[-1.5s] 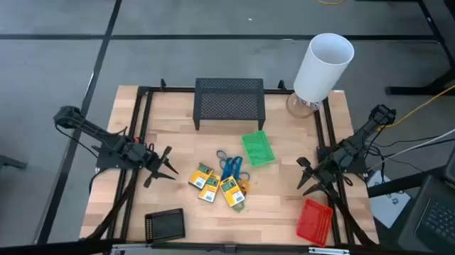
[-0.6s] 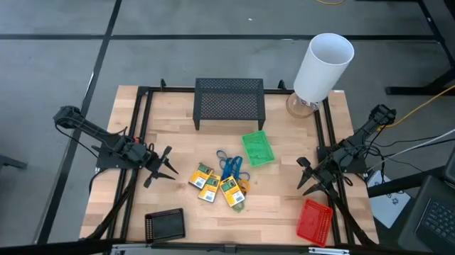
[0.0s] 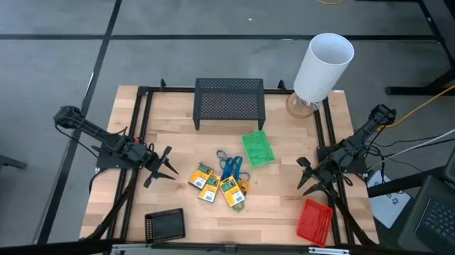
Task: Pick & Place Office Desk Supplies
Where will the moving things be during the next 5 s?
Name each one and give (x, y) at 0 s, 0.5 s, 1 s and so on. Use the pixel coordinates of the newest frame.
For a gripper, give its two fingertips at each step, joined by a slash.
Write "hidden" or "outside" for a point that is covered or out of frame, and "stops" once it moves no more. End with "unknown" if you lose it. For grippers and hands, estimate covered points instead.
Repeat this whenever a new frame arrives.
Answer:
robot's left gripper: (179, 172)/(177, 177) (179, 172)/(177, 177) (181, 167)/(179, 172) (183, 163)/(181, 168) (179, 174)/(176, 179) (179, 167)/(176, 172) (183, 154)/(182, 159) (184, 154)/(183, 159) (183, 159)/(182, 165) (183, 164)/(181, 169) (183, 165)/(181, 170)
robot's right gripper: (303, 195)/(298, 190) (304, 196)/(299, 190) (300, 183)/(297, 176) (292, 161)/(291, 153) (289, 155)/(288, 148) (288, 152)/(288, 145) (286, 146)/(286, 139) (254, 157)/(255, 150) (227, 169)/(228, 162) (220, 181)/(224, 176) (227, 187)/(235, 181)

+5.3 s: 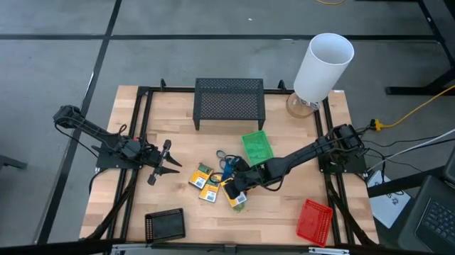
yellow crayon box: (233, 192) (234, 192) (234, 192) (231, 190) (224, 182) (216, 171) (228, 172) (268, 189) (290, 199) (301, 206) (312, 212)
robot's right gripper: (228, 187)/(236, 181) (231, 183)/(239, 178) (235, 189)/(244, 183) (230, 189)/(237, 185) (229, 181)/(230, 181) (209, 170)/(210, 170) (237, 174)/(238, 173) (282, 200)/(283, 200) (299, 210)/(301, 210) (323, 225)/(325, 225) (331, 223)/(333, 223)

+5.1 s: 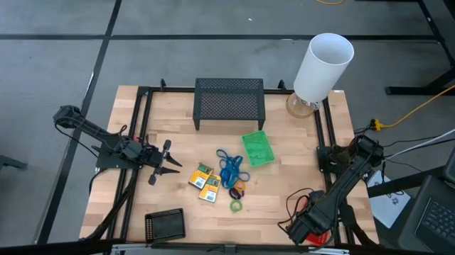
yellow crayon box: (314, 213) (316, 217) (317, 220) (319, 223) (320, 225) (320, 225) (320, 225) (320, 225) (320, 225) (315, 224) (294, 213)
red plastic basket: (314, 222) (314, 222) (314, 222) (314, 222) (314, 222) (314, 222) (314, 222) (314, 222) (314, 222) (314, 222) (296, 212)
robot's right gripper: (330, 223)/(332, 223) (327, 221)/(329, 221) (325, 221)/(328, 221) (316, 218)/(328, 218) (318, 219)/(328, 219) (318, 220)/(327, 220) (314, 221)/(322, 221) (316, 221)/(324, 221) (321, 223)/(330, 223) (315, 222)/(324, 221) (276, 200)/(284, 200)

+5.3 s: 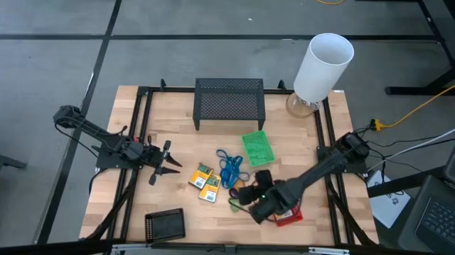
yellow crayon box: (201, 176) (201, 176) (201, 176) (201, 176) (201, 176) (203, 177) (206, 179) (206, 181) (205, 182) (204, 183) (203, 185)
robot's left gripper: (183, 165)/(181, 170) (182, 166)/(180, 171) (183, 161)/(182, 165) (187, 162)/(187, 164) (192, 164)/(191, 165) (199, 169)/(199, 170) (204, 174)/(203, 174) (205, 174)/(204, 175) (204, 174)/(204, 175) (204, 176)/(204, 177) (204, 178)/(203, 179)
robot's right gripper: (248, 189)/(255, 188) (216, 177)/(221, 174) (204, 176)/(210, 173) (205, 176)/(210, 174) (204, 177)/(209, 176) (209, 178)/(215, 177) (209, 178)/(215, 178) (209, 185)/(215, 185) (210, 189)/(216, 190) (212, 184)/(218, 184) (207, 178)/(213, 179)

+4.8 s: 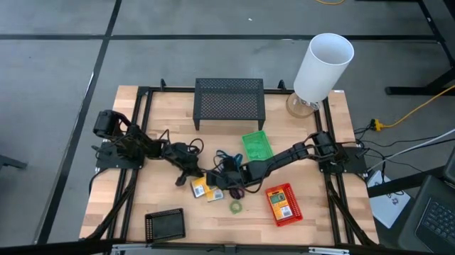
yellow crayon box: (204, 185) (202, 186) (206, 186) (204, 185) (206, 187) (228, 186) (241, 190) (255, 202) (253, 192) (248, 175) (243, 158)
robot's right gripper: (211, 179)/(217, 179) (210, 183)/(215, 183) (214, 183)/(216, 183) (211, 182)/(211, 182) (212, 183)/(212, 183) (237, 181)/(237, 181) (248, 186)/(248, 186) (262, 203)/(262, 203) (258, 195)/(258, 195) (251, 171)/(251, 171) (247, 150)/(247, 150)

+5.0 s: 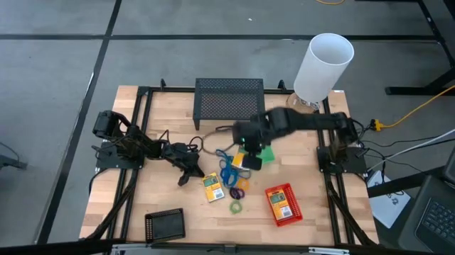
yellow crayon box: (243, 158) (258, 165) (271, 172) (282, 179) (278, 184) (278, 196) (283, 204) stops
robot's left gripper: (205, 178)/(204, 179) (207, 181)/(206, 181) (215, 179)/(215, 180) (223, 183)/(223, 184) (223, 183)/(223, 184) (222, 184)/(222, 185) (222, 184)/(222, 185) (222, 182)/(222, 184) (222, 180)/(222, 184) (212, 168)/(213, 172) (212, 173)/(213, 177)
robot's right gripper: (247, 150)/(247, 150) (258, 152)/(258, 152) (274, 162)/(274, 162) (279, 172)/(279, 172) (275, 177)/(275, 177) (274, 186)/(274, 186) (279, 196)/(279, 196) (277, 197)/(276, 194) (284, 203)/(282, 194) (273, 204)/(269, 195) (273, 201)/(268, 193)

